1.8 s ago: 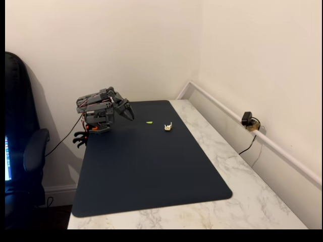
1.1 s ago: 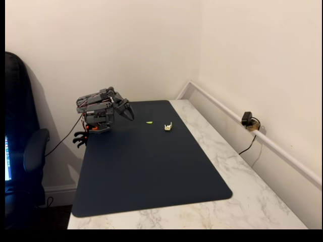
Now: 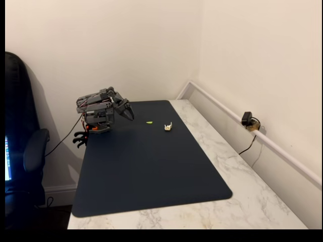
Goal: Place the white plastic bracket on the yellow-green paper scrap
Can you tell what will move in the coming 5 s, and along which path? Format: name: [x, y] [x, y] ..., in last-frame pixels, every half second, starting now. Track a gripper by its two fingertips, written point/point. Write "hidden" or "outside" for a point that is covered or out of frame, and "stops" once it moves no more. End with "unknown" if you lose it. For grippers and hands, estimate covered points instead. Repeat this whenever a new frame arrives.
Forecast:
white plastic bracket: [168, 127] [168, 127] [168, 127] [168, 127] [168, 127] [168, 127] [168, 127] [168, 128] [167, 132] [166, 137] [166, 138]
gripper: [133, 121]/[134, 119] [137, 106]/[138, 105] [145, 103]/[147, 102] [151, 110]/[156, 108] [156, 118]/[166, 115] [162, 123]/[175, 120] [164, 123]/[178, 118] [161, 126]/[175, 122] [161, 128]/[170, 125] [161, 129]/[165, 128] [159, 129]/[167, 129]

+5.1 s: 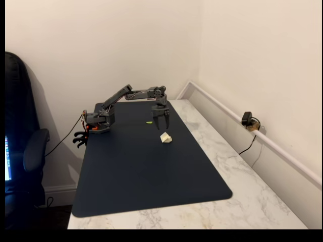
white plastic bracket: [166, 138] [166, 138] [166, 138] [163, 138] [152, 138] [157, 138] [157, 138] [157, 138] [156, 138] [156, 138] [156, 132]
gripper: [158, 130]/[168, 129] [157, 133]/[174, 129] [155, 137]/[172, 134] [153, 139]/[167, 137] [150, 138]/[155, 136] [149, 137]/[160, 136] [152, 136]/[161, 132] [152, 136]/[160, 130] [153, 140]/[159, 134] [154, 143]/[158, 139] [154, 138]/[157, 133]

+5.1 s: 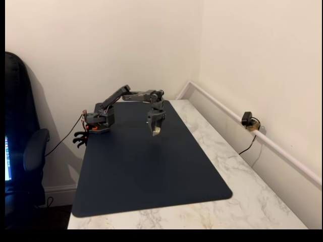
white plastic bracket: [155, 131] [151, 115] [147, 112] [147, 115] [148, 118] stops
gripper: [153, 136]/[157, 132] [149, 120]/[153, 116] [146, 117]/[149, 113] [146, 119]/[149, 116] [146, 121]/[150, 118] [147, 118]/[152, 115] [147, 109]/[149, 108] [139, 113]/[140, 112] [136, 117]/[137, 115] [134, 119]/[136, 118] [135, 119]/[136, 118]

